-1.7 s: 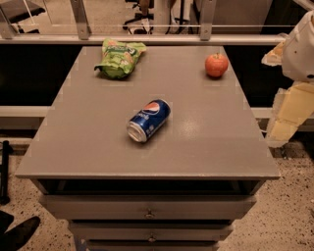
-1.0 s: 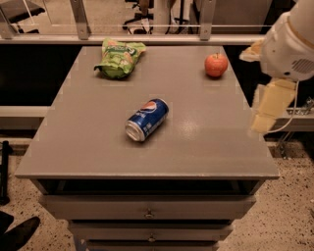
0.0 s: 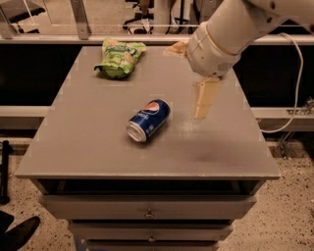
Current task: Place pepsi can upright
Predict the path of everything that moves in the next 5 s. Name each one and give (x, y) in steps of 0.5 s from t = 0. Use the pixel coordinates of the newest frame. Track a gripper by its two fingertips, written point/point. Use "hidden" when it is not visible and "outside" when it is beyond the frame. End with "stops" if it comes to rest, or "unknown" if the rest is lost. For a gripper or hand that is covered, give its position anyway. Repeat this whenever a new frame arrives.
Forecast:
blue Pepsi can: (149, 121) (148, 120) (148, 120) (147, 120) (145, 119) (142, 115) (148, 104) (154, 92) (151, 83) (147, 66) (147, 57)
robot gripper with yellow fingers: (166, 51)/(197, 121) (149, 66)/(188, 127) (132, 80)/(178, 133) (121, 95)/(169, 137) (131, 108)/(168, 137) (133, 105)/(158, 127) (140, 94)/(162, 114) (144, 82)/(169, 102) (137, 74)/(166, 90) (131, 61)/(163, 73) (128, 55)/(161, 62)

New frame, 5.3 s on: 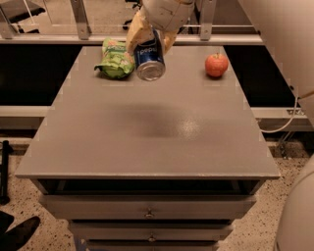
blue Pepsi can: (148, 53) (146, 55) (144, 60) (139, 64) (131, 59) (126, 59) (129, 66) (137, 72) (146, 74) (158, 78) (165, 82)
robot gripper with yellow fingers: (129, 52)/(161, 56) (127, 54)/(160, 56) (124, 59)/(151, 57) (119, 63)/(141, 57) (110, 60)/(132, 51) (105, 63)/(126, 51) (109, 73)/(126, 55) (121, 78)/(132, 57) (133, 82)/(140, 55) (146, 86)/(153, 59) (154, 89)/(160, 63)

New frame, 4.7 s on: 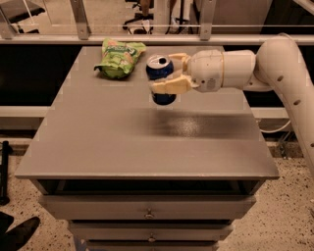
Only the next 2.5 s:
blue Pepsi can: (161, 79) (167, 84) (171, 88) (174, 91) (177, 94) (179, 96)
robot gripper with yellow fingers: (150, 87)/(156, 60) (156, 91)/(162, 65) (160, 94)/(168, 69) (163, 97)/(172, 73) (171, 108)/(180, 71) (179, 118)/(187, 67)

